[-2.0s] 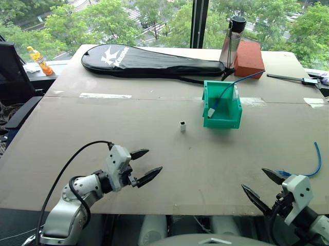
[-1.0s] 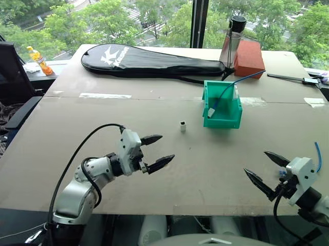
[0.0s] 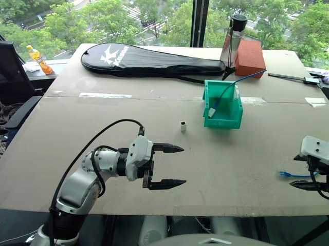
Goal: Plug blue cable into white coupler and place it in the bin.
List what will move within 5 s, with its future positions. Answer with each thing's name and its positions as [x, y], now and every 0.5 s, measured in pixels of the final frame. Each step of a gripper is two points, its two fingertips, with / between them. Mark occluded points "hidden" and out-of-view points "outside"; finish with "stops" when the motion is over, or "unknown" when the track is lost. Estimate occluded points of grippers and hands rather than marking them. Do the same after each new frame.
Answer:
blue network cable: [312, 173] [312, 173] [312, 172] [290, 157] [246, 142] [246, 142] [246, 142] [246, 142] [248, 142] [257, 133] [268, 122]
left gripper: [185, 150]/[187, 181] [186, 147]/[189, 178] [187, 144]/[190, 175] [181, 143]/[185, 173] [167, 142]/[173, 170] [177, 141]/[183, 166] [191, 139]/[196, 162] [213, 139]/[220, 160] [219, 147]/[222, 150] [222, 137]/[223, 141] [227, 124]/[225, 131]
right gripper: [294, 159]/[289, 183] [289, 163]/[286, 179] [284, 166]/[283, 174] [261, 156]/[261, 161] [221, 146]/[222, 152] [235, 150]/[230, 165] [253, 157]/[238, 177] [263, 155]/[246, 176] [273, 154]/[257, 177] [255, 142]/[242, 157] [231, 128]/[220, 131]

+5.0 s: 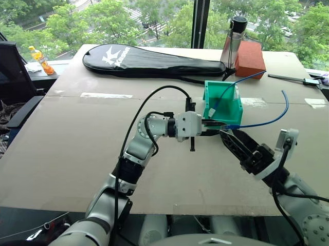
blue network cable: [268, 122] [261, 112] [261, 110] [263, 108] [266, 108] [268, 110] [262, 114] [240, 111] [219, 111] [208, 117] [205, 124]
small white coupler: hidden hidden hidden hidden [182, 126] [183, 126] [190, 131] [205, 144] [214, 153] stops
left gripper: [227, 124]/[225, 131] [222, 117]/[224, 123] [221, 116]/[223, 123] [209, 113]/[213, 127] [178, 112]/[189, 128] [182, 119]/[189, 130] [192, 128]/[194, 133] [207, 143]/[208, 148] [216, 152]/[217, 157] stops
right gripper: [231, 128]/[220, 131] [225, 113]/[223, 115] [226, 113]/[224, 115] [225, 113]/[224, 115] [228, 113]/[226, 115] [230, 116]/[228, 118] [230, 125]/[228, 127] [224, 134]/[222, 138] [218, 142]/[217, 146] [214, 144]/[213, 149] [215, 146]/[214, 150]

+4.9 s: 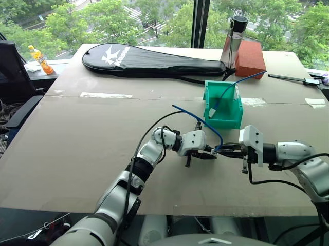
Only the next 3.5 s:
blue network cable: [206, 124] [203, 126] [201, 129] [204, 103] [209, 59] [215, 66] [210, 84] [212, 85]
small white coupler: [214, 154] [214, 154] [214, 154] [219, 135] [228, 103] [225, 107] [222, 116] [224, 117]
left gripper: [216, 152]/[217, 158] [217, 152]/[217, 158] [217, 153]/[217, 158] [222, 134]/[223, 139] [230, 102]/[233, 106] [227, 104]/[230, 108] [220, 91]/[226, 96] [163, 117]/[175, 130]
right gripper: [215, 146]/[214, 150] [214, 147]/[214, 151] [213, 147]/[213, 152] [231, 141]/[223, 150] [260, 131]/[239, 147] [281, 139]/[252, 153] [275, 138]/[248, 153] [282, 136]/[259, 153]

